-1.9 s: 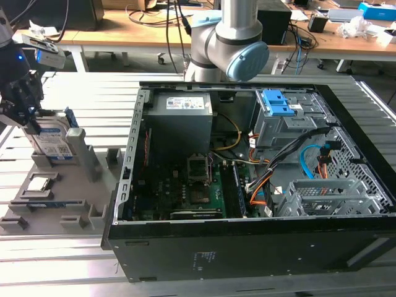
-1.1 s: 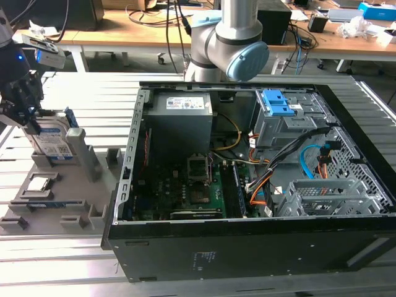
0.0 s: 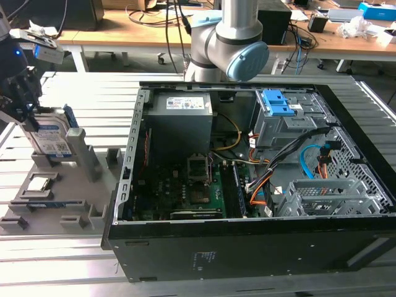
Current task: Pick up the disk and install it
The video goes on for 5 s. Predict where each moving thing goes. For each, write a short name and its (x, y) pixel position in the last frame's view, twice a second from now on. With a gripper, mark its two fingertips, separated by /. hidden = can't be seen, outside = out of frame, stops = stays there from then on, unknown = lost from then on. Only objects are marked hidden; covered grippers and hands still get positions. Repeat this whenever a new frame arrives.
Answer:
hard disk in blue caddy: (53, 134) (51, 131) (48, 126) (45, 120) (42, 115) (39, 110) (38, 106) (36, 103) (34, 100) (33, 96) (31, 92)
black two-finger gripper: (33, 131)/(37, 123) (31, 127)/(34, 120) (27, 121)/(30, 114) (23, 115)/(27, 108) (20, 109)/(24, 102) (17, 104)/(20, 97) (14, 100)/(18, 93) (12, 96)/(16, 89) (10, 92)/(13, 86) (7, 88)/(11, 82) (5, 84)/(9, 78)

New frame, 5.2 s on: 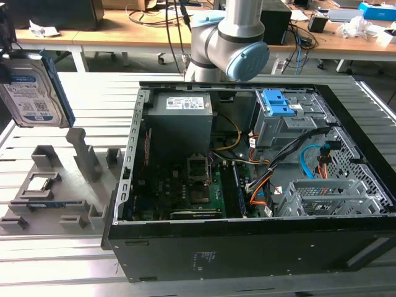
hard disk in blue caddy: (31, 91) (29, 86) (27, 82) (26, 78) (24, 73) (22, 68) (20, 63) (18, 58) (17, 54) (16, 49) (14, 45)

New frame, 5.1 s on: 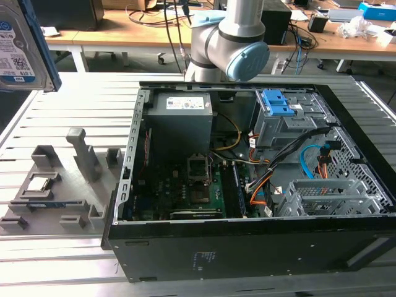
hard disk in blue caddy: (14, 44) (13, 41) (12, 38) (12, 36) (11, 33) (11, 31) (10, 28) (10, 24) (9, 22) (9, 20) (9, 19)

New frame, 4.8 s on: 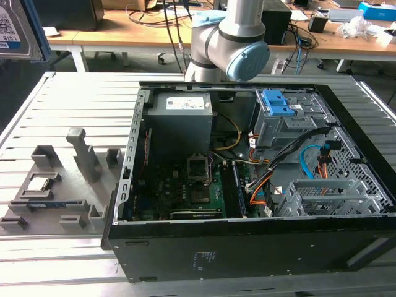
hard disk in blue caddy: (9, 19) (9, 18) (8, 17) (8, 16) (8, 14) (8, 13) (7, 11) (7, 10) (7, 9) stops

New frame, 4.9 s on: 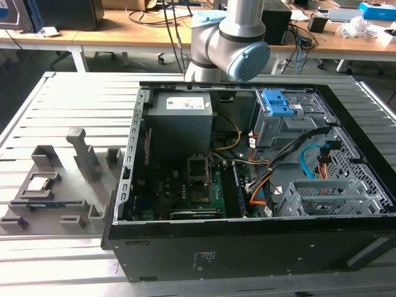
hard disk in blue caddy: (7, 7) (7, 6) (6, 5) (6, 4) (6, 4) (7, 3) (12, 2) (17, 2) (28, 2) (39, 2) (50, 2)

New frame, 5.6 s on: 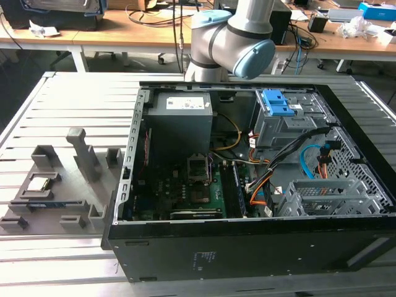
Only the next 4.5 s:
hard disk in blue caddy: (64, 2) (73, 3) (83, 4) (92, 5) (106, 5) (121, 6) (137, 6) (153, 7) (165, 8) (179, 8)

